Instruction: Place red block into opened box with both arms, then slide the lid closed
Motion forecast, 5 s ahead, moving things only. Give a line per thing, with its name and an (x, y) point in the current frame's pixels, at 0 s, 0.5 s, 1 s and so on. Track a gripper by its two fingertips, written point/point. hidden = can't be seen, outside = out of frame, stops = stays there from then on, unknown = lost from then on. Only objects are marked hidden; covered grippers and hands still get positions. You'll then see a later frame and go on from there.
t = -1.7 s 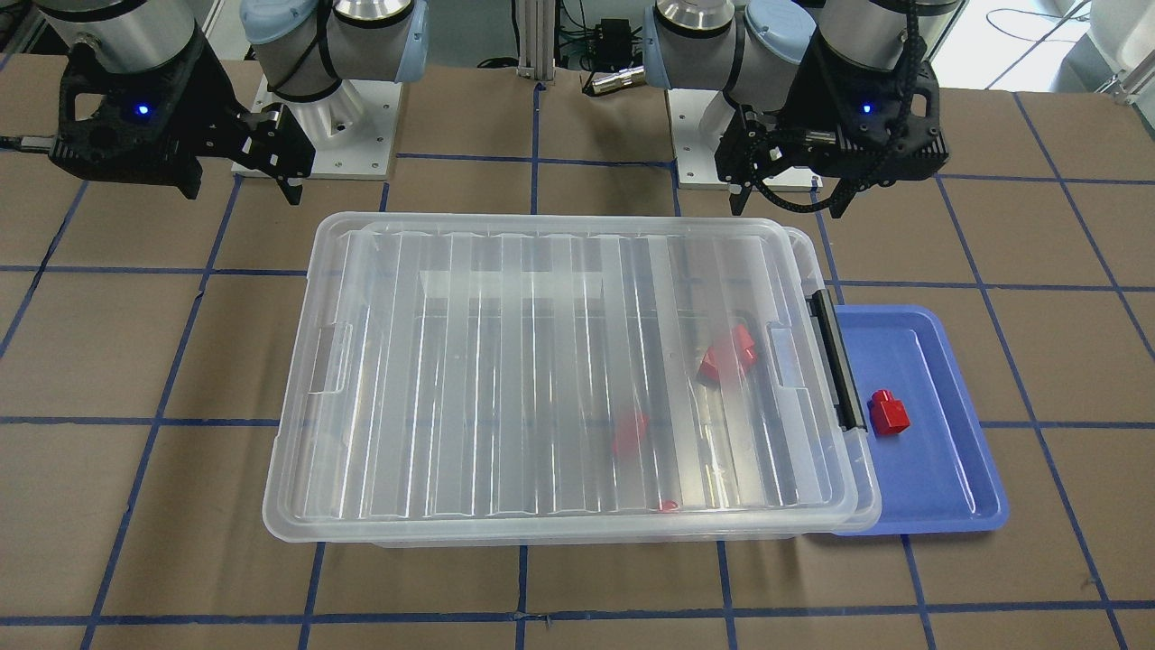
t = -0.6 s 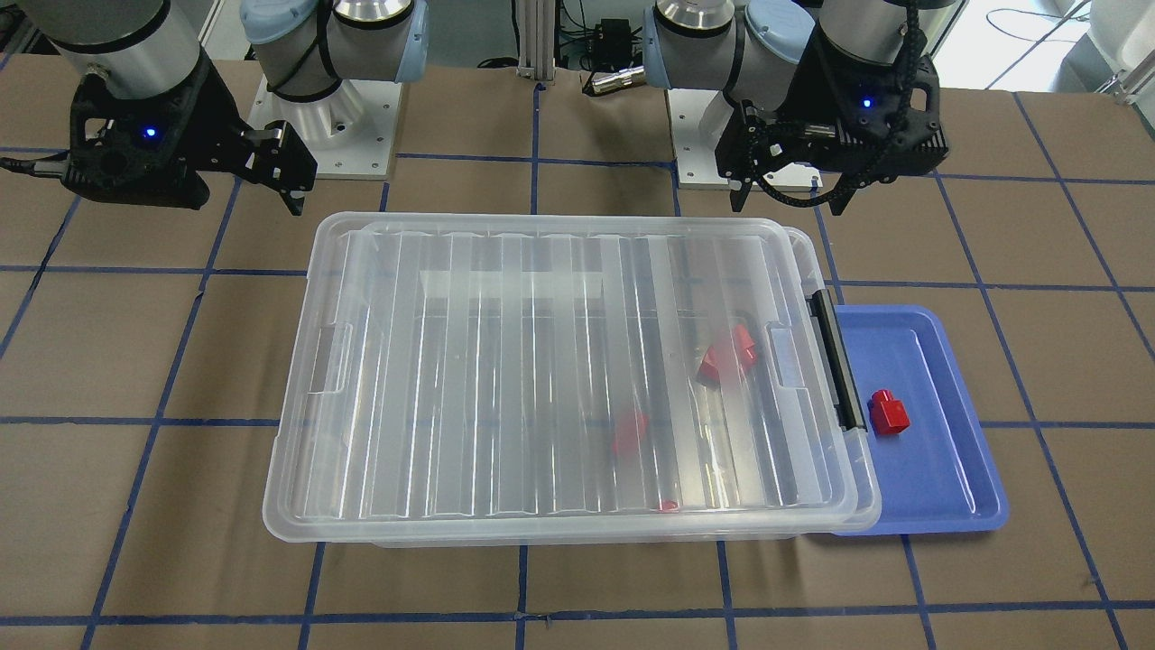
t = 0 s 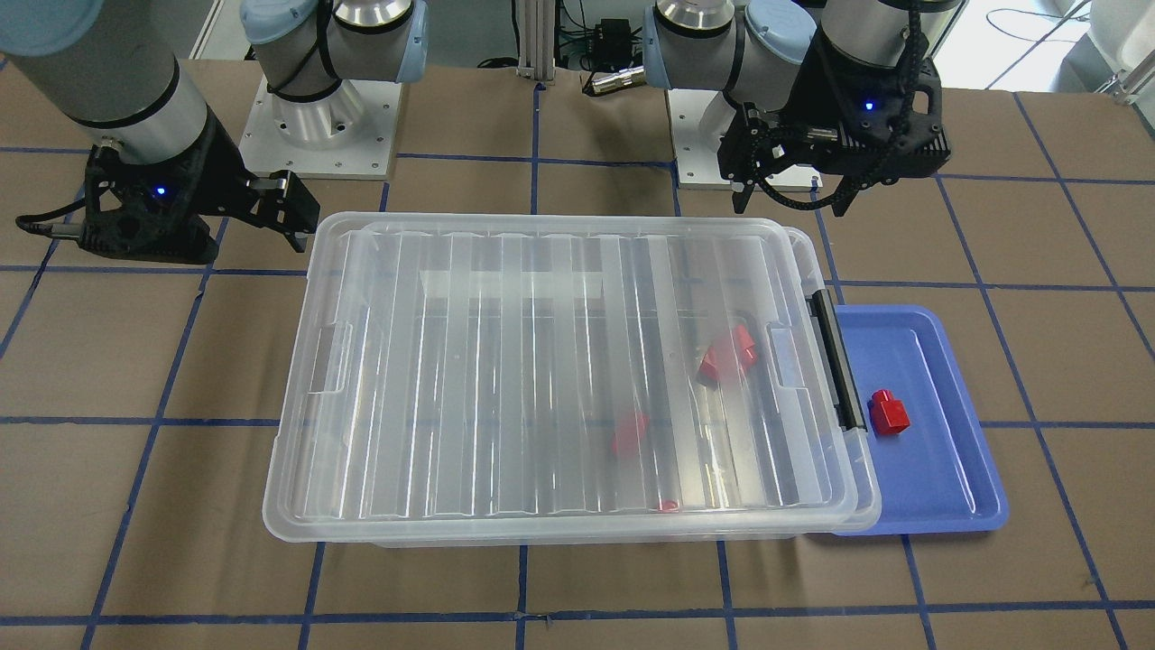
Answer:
clear plastic lid: (559, 376) (559, 376) (559, 376) (559, 376) (558, 376) (553, 376) (535, 376) (503, 376) (469, 376) (437, 376) (408, 376)
robot's left gripper: (832, 210)/(742, 206) (840, 213)/(750, 209) (877, 228)/(789, 222) (929, 254)/(844, 244) (945, 307)/(869, 298) (955, 331)/(884, 322) (952, 356)/(888, 345) (950, 378)/(890, 369) (935, 397)/(878, 394) (921, 411)/(867, 413) (912, 416)/(862, 419)
robot's right gripper: (299, 245)/(209, 238) (301, 299)/(212, 293) (309, 338)/(224, 333) (317, 354)/(235, 349) (313, 359)/(232, 353) (311, 361)/(230, 355) (286, 368)/(205, 360) (253, 376)/(167, 369) (216, 378)/(127, 374) (183, 379)/(92, 376) (153, 380)/(58, 378)

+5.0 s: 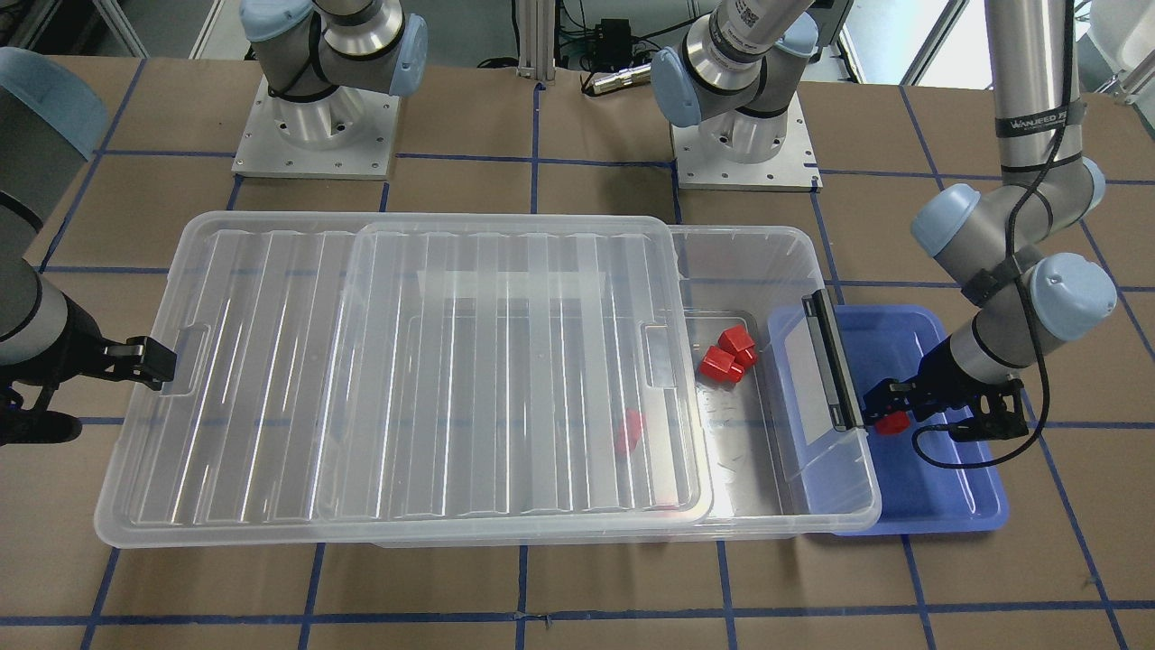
red block: (888, 413) (915, 392) (942, 370) (940, 351) (847, 340) (775, 341) (748, 369) (722, 395) (709, 408) stops
clear plastic lid: (410, 376) (391, 376) (372, 376) (357, 376) stops
robot's left gripper: (913, 416)/(863, 419) (893, 420)/(871, 422) (923, 401)/(901, 401) (944, 347)/(917, 345) (806, 326)/(777, 325) (755, 370)/(727, 368) (738, 392)/(712, 390) (728, 398)/(704, 397) (742, 405)/(694, 403) (774, 368)/(701, 364) (820, 273)/(738, 269)
robot's right gripper: (156, 380)/(61, 378) (127, 379)/(29, 380) (107, 377)/(6, 380) (97, 376)/outside (90, 353)/outside (98, 320)/outside (102, 305)/outside (107, 307)/(4, 304) stops

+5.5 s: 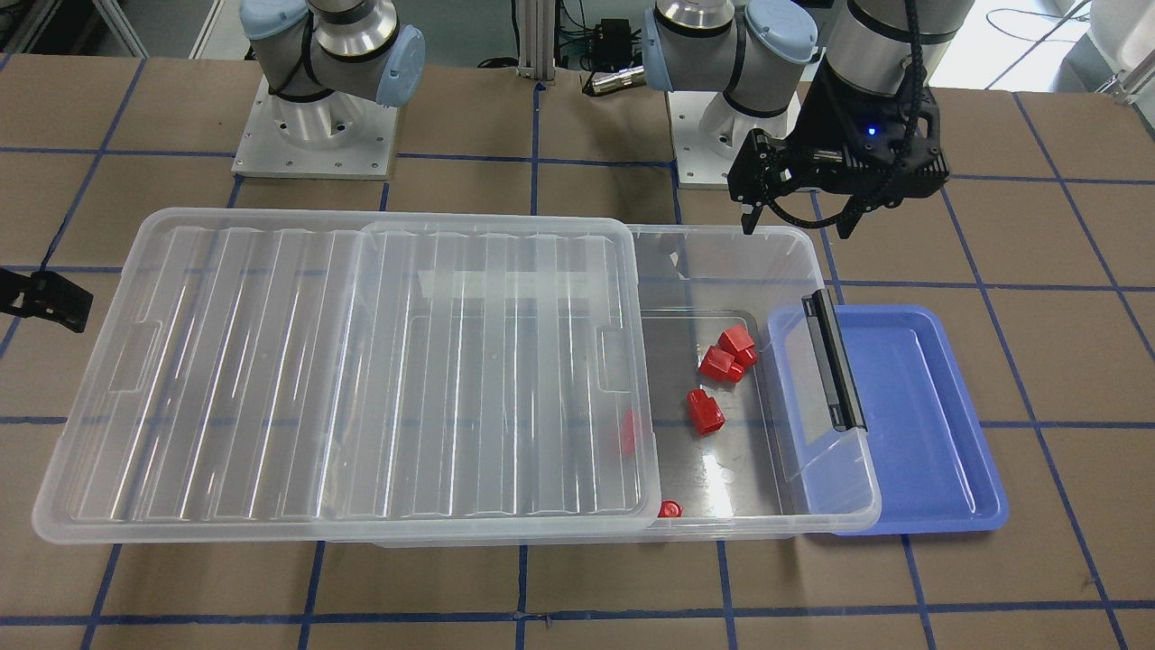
clear plastic lid: (357, 376) (357, 376) (360, 376) (399, 377) (441, 377) (497, 376) (521, 376) (544, 376) (561, 376) stops
robot's left gripper: (836, 233)/(750, 228) (837, 212)/(750, 207) (838, 207)/(751, 202) (839, 204)/(751, 199) stops
robot's right gripper: (79, 322)/outside (63, 338)/outside (82, 343)/outside (110, 347)/(27, 340) (169, 355)/(86, 347) (225, 361)/(145, 350) (262, 363)/(182, 351) (284, 364)/(208, 351) (290, 364)/(214, 351) (262, 337)/(178, 323) (272, 248)/(186, 235)

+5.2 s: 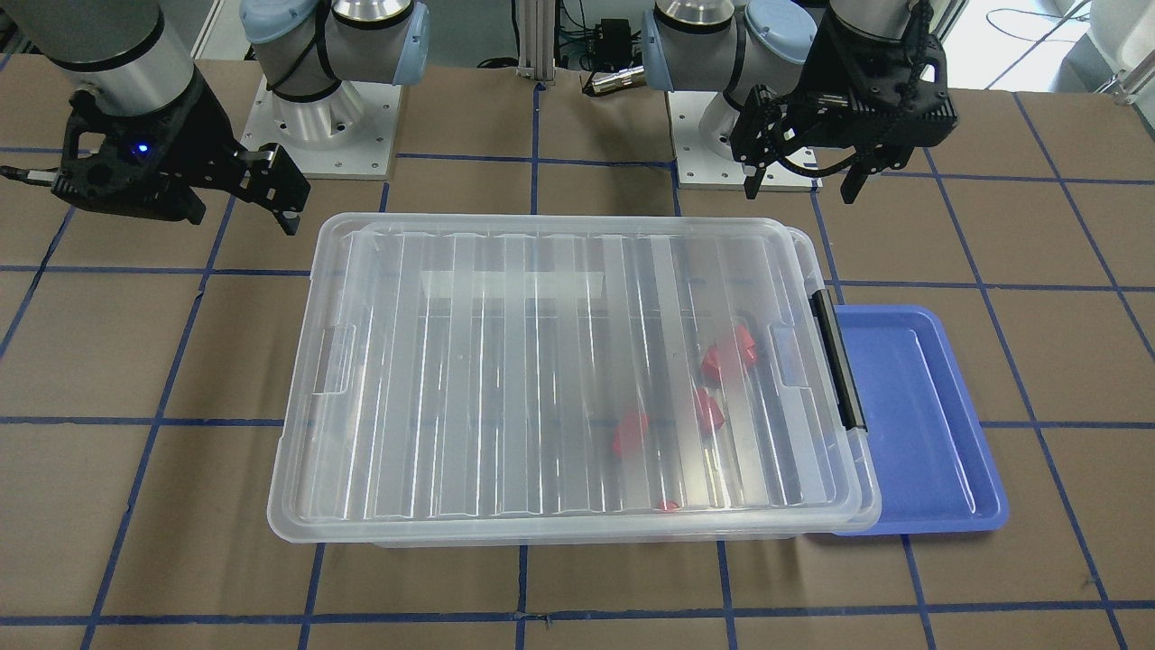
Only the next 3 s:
robot's left gripper: (841, 199)/(753, 194) (852, 203)/(762, 200) (853, 212)/(762, 208) (833, 230)/(748, 227) (824, 215)/(737, 212) (821, 207)/(732, 199) (829, 208)/(739, 200)

